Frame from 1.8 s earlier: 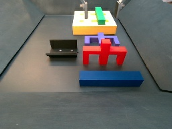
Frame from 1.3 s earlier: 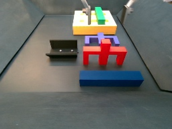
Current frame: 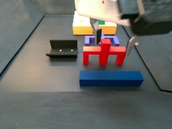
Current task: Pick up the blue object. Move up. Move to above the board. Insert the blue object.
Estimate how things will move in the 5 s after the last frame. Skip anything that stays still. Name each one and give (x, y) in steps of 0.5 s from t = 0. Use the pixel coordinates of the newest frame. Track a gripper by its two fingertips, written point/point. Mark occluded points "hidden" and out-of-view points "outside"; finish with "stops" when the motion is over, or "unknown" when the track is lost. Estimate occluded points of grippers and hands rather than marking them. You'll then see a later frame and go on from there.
gripper: (98, 42)/(125, 53) (103, 47)/(125, 62) (107, 53)/(125, 71) (109, 56)/(122, 76) (111, 59)/(120, 80) (112, 61)/(119, 82) (110, 66)/(117, 85) (111, 65)/(116, 85) (115, 65)/(119, 85) (116, 67)/(121, 86) (116, 69)/(120, 87)

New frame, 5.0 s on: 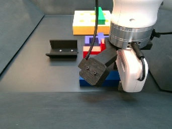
long blue bar: (111, 78) (111, 78) (111, 78) (110, 77) (109, 72) (113, 53) (129, 4) hidden hidden hidden hidden
gripper: (116, 69)/(120, 87) (117, 73)/(119, 82) (117, 73)/(118, 82) (117, 73)/(118, 82) (115, 70)/(117, 78) (119, 56)/(120, 65) (137, 6)/(142, 12) outside outside outside outside

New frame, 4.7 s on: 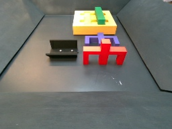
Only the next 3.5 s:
long blue bar: hidden hidden hidden hidden hidden (87, 8) (87, 11) (87, 14)
gripper: outside outside outside outside outside (84, 1)/(90, 2) (85, 9)/(91, 9) (84, 12)/(90, 12)

